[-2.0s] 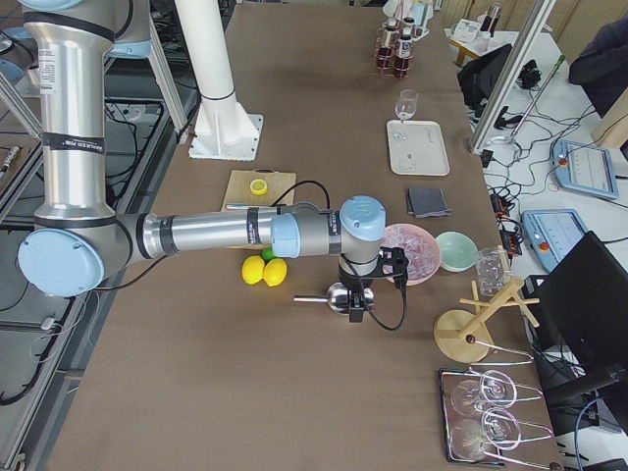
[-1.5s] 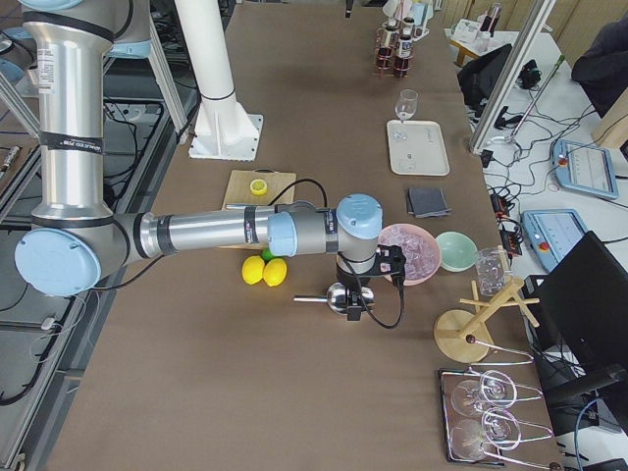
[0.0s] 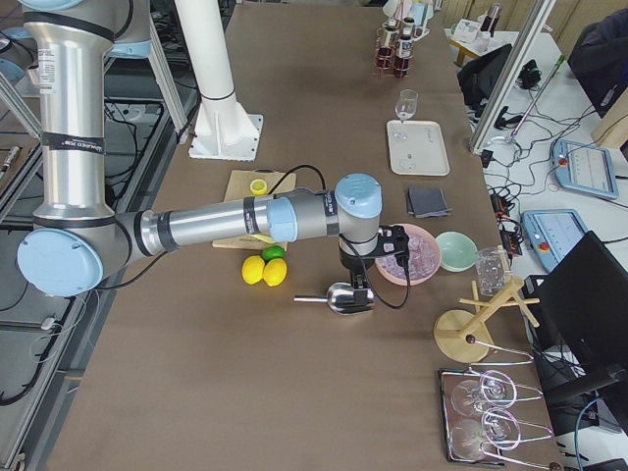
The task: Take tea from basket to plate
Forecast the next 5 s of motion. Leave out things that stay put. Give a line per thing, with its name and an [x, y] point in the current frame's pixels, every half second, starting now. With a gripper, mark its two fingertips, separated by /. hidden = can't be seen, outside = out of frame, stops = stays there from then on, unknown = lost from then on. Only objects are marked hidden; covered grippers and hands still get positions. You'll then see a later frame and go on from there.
robot's left gripper: outside outside outside outside outside outside outside outside/[404, 2] [392, 2]/[398, 3] outside/[405, 2] [391, 1]/[404, 2]
robot's right gripper: [355, 268]/[359, 300] [356, 266]/[360, 298] [359, 260]/[363, 291] [358, 235]/[364, 265] [366, 196]/[375, 223] [370, 163]/[384, 186] [375, 155]/[392, 174] [376, 154]/[393, 173] [374, 155]/[391, 173] stops

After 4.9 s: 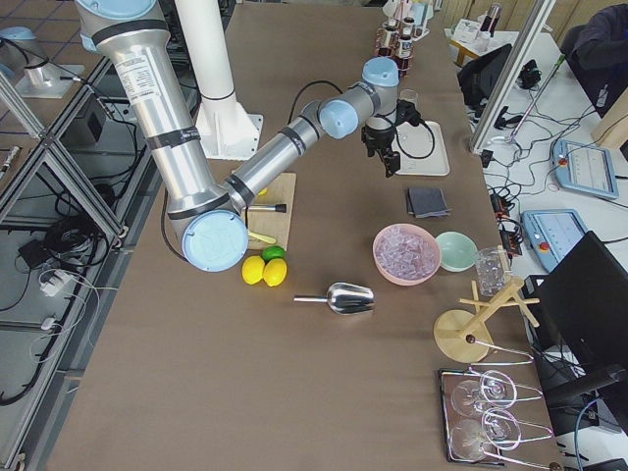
tea bottle: [402, 54] [398, 50] [394, 45] [389, 46] [380, 56] [372, 67] [364, 78] [355, 91] [347, 104] [346, 113] [346, 121]
copper wire basket: [394, 48] [388, 43] [383, 39] [376, 38] [366, 48] [356, 58] [348, 68] [342, 80] [337, 91] [337, 100] [337, 109]
tea bottle: [386, 45] [380, 39] [374, 33] [367, 33] [358, 45] [348, 56] [340, 68] [335, 80] [329, 93] [327, 102] [326, 111]
tea bottle: [403, 41] [397, 35] [392, 28] [385, 27] [376, 37] [367, 48] [360, 58] [355, 68] [350, 78] [350, 86] [349, 95]
robot's left gripper: [391, 0]/[404, 2] [396, 1]/[400, 1] outside outside outside [363, 12]/[369, 12] [355, 22]/[360, 22] [345, 34]/[351, 34] [336, 54]/[341, 54] [338, 63]/[343, 64] [339, 69]/[344, 69]

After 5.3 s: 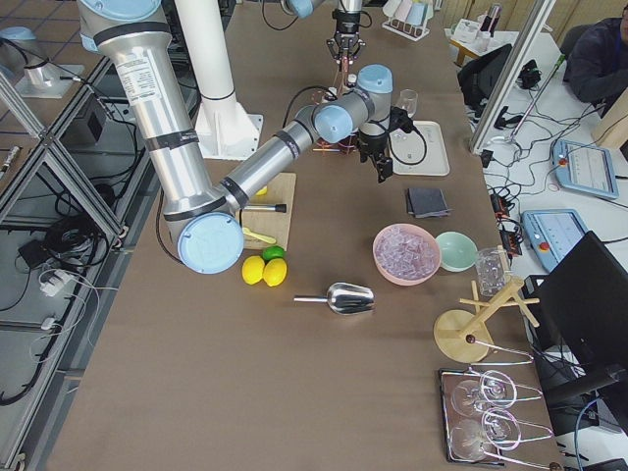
robot's right gripper: [364, 163]/[381, 181] [363, 160]/[380, 178] [366, 145]/[386, 161] [360, 119]/[379, 135] [343, 99]/[361, 114] [338, 97]/[356, 109] [342, 99]/[354, 107] [345, 102]/[354, 107] [346, 101]/[355, 106] [347, 94]/[361, 103] [349, 95]/[363, 104]

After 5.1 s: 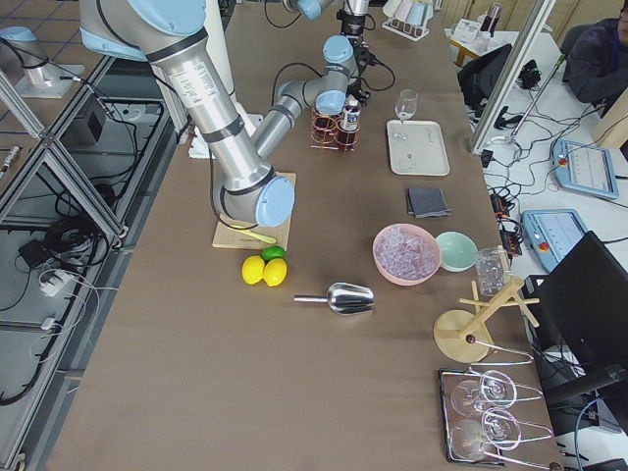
tea bottle: [348, 125] [348, 125] [347, 126] [347, 126] [346, 126] [344, 123] [342, 120] [343, 116] [345, 110] [352, 107] [364, 107]
robot's right gripper: [349, 96]/[363, 105] [348, 97]/[362, 106] [346, 98]/[359, 106] [345, 101]/[357, 109] [348, 103]/[355, 107] [346, 100]/[353, 104] [342, 94]/[350, 98] [337, 87]/[345, 91] [340, 84]/[348, 88] [348, 81]/[356, 85] [357, 78]/[365, 82]

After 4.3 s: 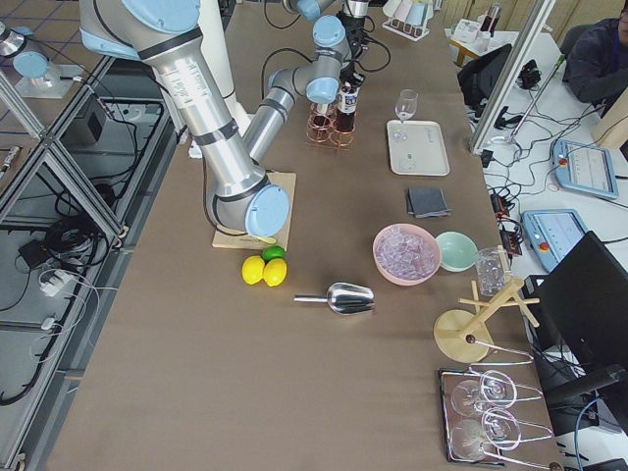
tea bottle: [346, 107] [358, 107] [370, 107] [395, 113] [415, 118] [425, 122] [428, 124] [431, 127] [428, 134] [426, 138] [425, 138]
copper wire basket: [333, 114] [334, 115] [336, 116] [344, 109] [345, 89] [347, 65] [354, 48] [360, 31] [367, 30] [377, 30] [391, 32]
tea bottle: [321, 116] [323, 116] [325, 117] [333, 110] [336, 90] [338, 64] [344, 45] [351, 27] [359, 27] [369, 28] [382, 30]
tea bottle: hidden hidden [345, 104] [352, 97] [355, 78] [357, 54] [363, 37] [368, 22] [376, 22] [387, 23] [400, 25]
robot's left gripper: [341, 73]/[346, 73] [341, 73]/[346, 73] [340, 72]/[345, 72] [343, 66]/[348, 66] [345, 41]/[350, 41] [352, 14]/[357, 15] outside outside outside outside outside
robot's right gripper: [345, 83]/[353, 86] [352, 80]/[360, 83] [368, 79]/[377, 83] [395, 84]/[404, 88] [421, 91]/[429, 95] [432, 96]/[439, 102] [438, 100]/[444, 106] [432, 106]/[439, 111] [430, 112]/[436, 118] stops

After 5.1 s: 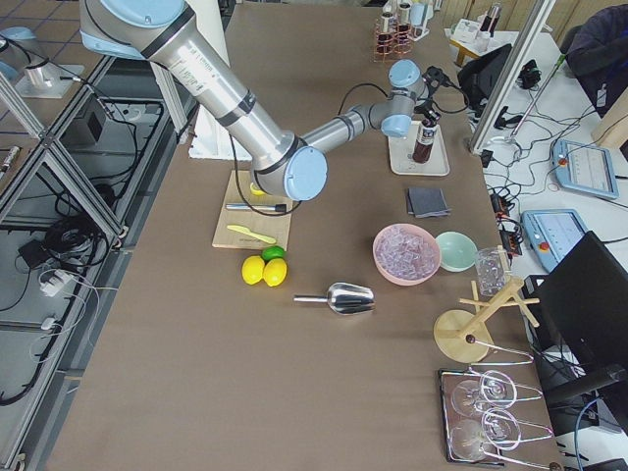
robot's left gripper: outside outside outside outside outside outside outside outside outside/[344, 2] stops
robot's right gripper: [426, 116]/[433, 121] [422, 110]/[435, 121] [416, 103]/[434, 118] [408, 109]/[426, 125] [397, 137]/[416, 157] [370, 203]/[384, 231] [350, 260]/[355, 292] [335, 285]/[334, 318] [332, 295]/[329, 328] stops

